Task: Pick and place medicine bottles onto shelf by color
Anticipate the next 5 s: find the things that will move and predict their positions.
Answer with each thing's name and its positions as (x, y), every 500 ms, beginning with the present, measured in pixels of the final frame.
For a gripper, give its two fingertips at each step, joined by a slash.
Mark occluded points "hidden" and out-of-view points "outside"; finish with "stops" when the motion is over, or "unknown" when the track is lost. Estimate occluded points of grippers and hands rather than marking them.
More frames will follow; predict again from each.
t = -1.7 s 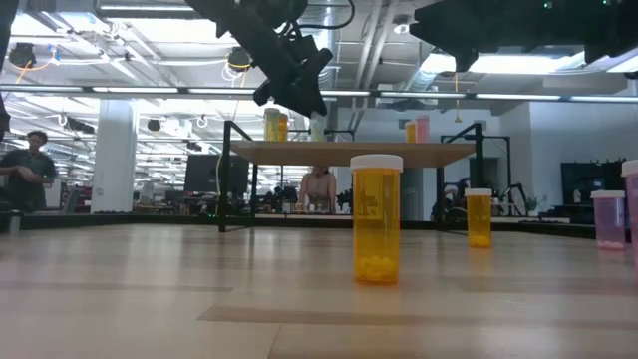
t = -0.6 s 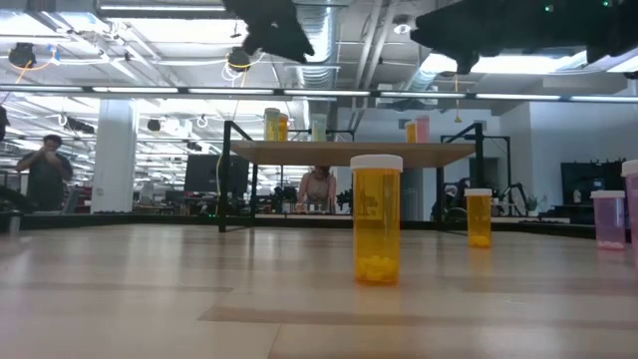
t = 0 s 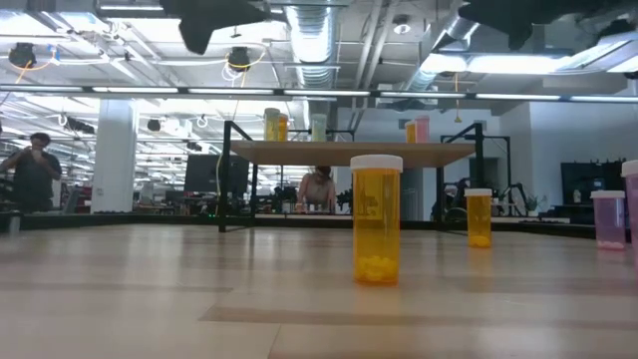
purple pill bottle: (609, 220) (609, 220) (609, 220) (609, 220) (609, 220) (609, 220) (609, 220) (609, 220) (608, 219) (585, 195) (481, 112)
robot's left gripper: (268, 14)/outside (259, 7)/outside (258, 0)/outside (263, 14)/outside (263, 17)/(261, 3) (263, 17)/(262, 3) (263, 17)/(262, 3) (263, 17)/(261, 2) (263, 16)/(261, 1) stops
robot's right gripper: outside/(458, 16) outside (486, 62)/(480, 74) (566, 147)/(566, 148) (582, 148)/(585, 156) (582, 160)/(591, 174) (594, 178)/(602, 189) (617, 200)/(618, 205) (612, 206)/(611, 209) (602, 191)/(601, 195) (472, 71)/(474, 83)

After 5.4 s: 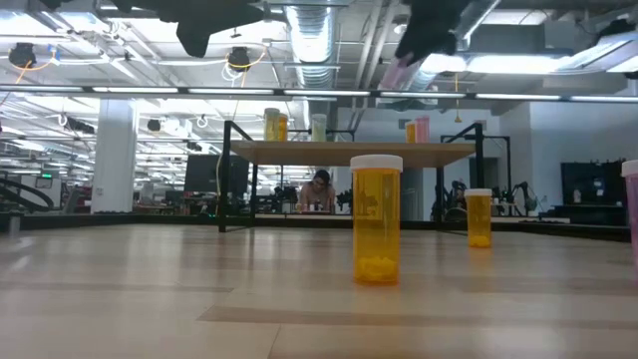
purple pill bottle: (398, 72) (385, 104) (372, 136) stops
robot's left gripper: (263, 13)/outside (262, 18)/(261, 3) (261, 24)/(259, 10) (261, 30)/(260, 17) (261, 30)/(260, 17) (261, 31)/(259, 17) (261, 29)/(259, 15) (262, 23)/(260, 9) (260, 34)/(258, 22) (258, 37)/(254, 23) (263, 68)/(248, 52)
robot's right gripper: (400, 57)/(404, 66) (372, 102)/(377, 107) (369, 131)/(375, 135) (366, 130)/(374, 136) (370, 111)/(379, 119) (386, 51)/(391, 63) outside/(396, 16) outside/(359, 6) outside outside outside

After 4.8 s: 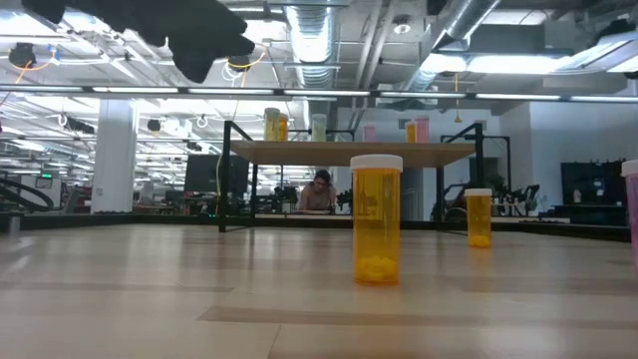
orange pill bottle: (377, 219) (377, 219) (377, 219) (377, 219) (377, 219) (377, 219) (377, 219) (378, 219) (392, 149) (386, 103) (374, 103)
robot's left gripper: (254, 43)/(247, 28) (320, 106)/(303, 86) (351, 136)/(325, 110) (389, 167)/(358, 139) (376, 183)/(343, 160) (398, 206)/(374, 194) (401, 204)/(387, 194) (397, 202)/(386, 195) (407, 156)/(406, 147) (382, 90)/(388, 85) (372, 90)/(378, 87)
robot's right gripper: outside (426, 7)/(427, 15) (475, 27)/(474, 35) (476, 43)/(475, 51) (490, 48)/(488, 55) (487, 55)/(486, 62) stops

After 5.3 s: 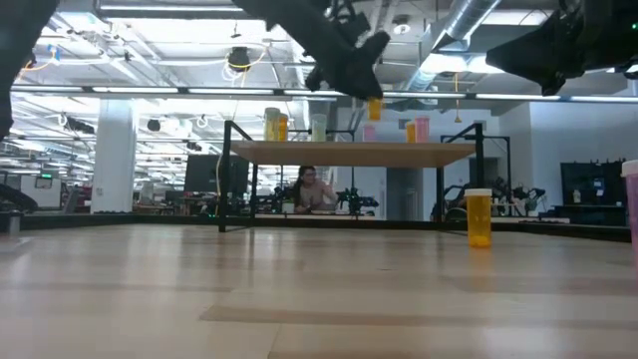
orange pill bottle: (374, 104) (373, 115) (372, 126) (370, 133) (370, 133) (370, 133) (370, 133) (370, 133) (370, 133) hidden hidden
robot's left gripper: (372, 97)/(379, 96) (373, 120)/(380, 118) (368, 130)/(376, 130) (367, 130)/(379, 129) (369, 121)/(382, 119) (374, 99)/(386, 99) (385, 43)/(395, 39) (437, 59)/(447, 40) (435, 118)/(461, 102) (466, 177)/(501, 170) (466, 193)/(501, 192)
robot's right gripper: (486, 57)/(485, 64) (488, 54)/(486, 61) (489, 50)/(487, 58) (489, 50)/(487, 57) (489, 51)/(487, 59) (489, 51)/(487, 59) (492, 47)/(489, 55) (491, 45)/(489, 53) (486, 49)/(485, 57) stops

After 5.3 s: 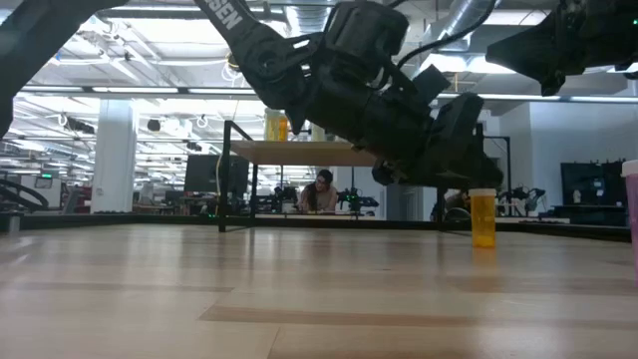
orange pill bottle: (482, 218) (482, 218) (482, 218) (475, 177) (457, 142) (401, 135) (345, 128) (314, 125) stops
robot's left gripper: (473, 182)/(503, 178) (472, 189)/(500, 186) (477, 187)/(498, 184) (482, 185)/(493, 184) (448, 105)/(457, 101) (339, 65)/(347, 63) (308, 97)/(317, 95) (308, 108)/(316, 106) (312, 110)/(319, 108) stops

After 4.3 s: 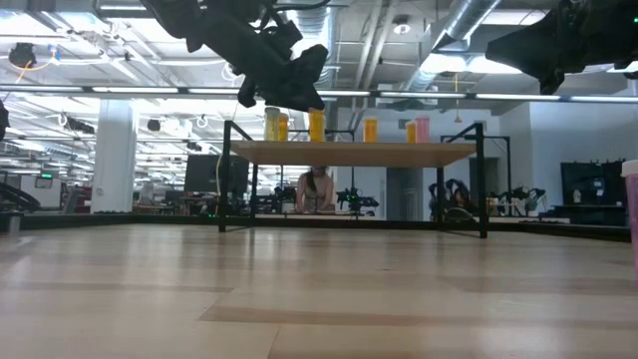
robot's left gripper: (312, 110)/(319, 108) (313, 109)/(321, 107) (314, 99)/(328, 96) (343, 20)/(353, 10) outside (299, 30)/(294, 1) (440, 51)/(444, 14) outside outside outside outside
robot's right gripper: (486, 48)/(485, 57) (486, 48)/(485, 57) (486, 49)/(485, 57) (487, 59)/(485, 66) (495, 28)/(488, 39) (475, 6)/(465, 15) (463, 12)/(455, 21) (560, 6)/(500, 36) outside/(545, 116) outside/(568, 168) outside/(571, 189)

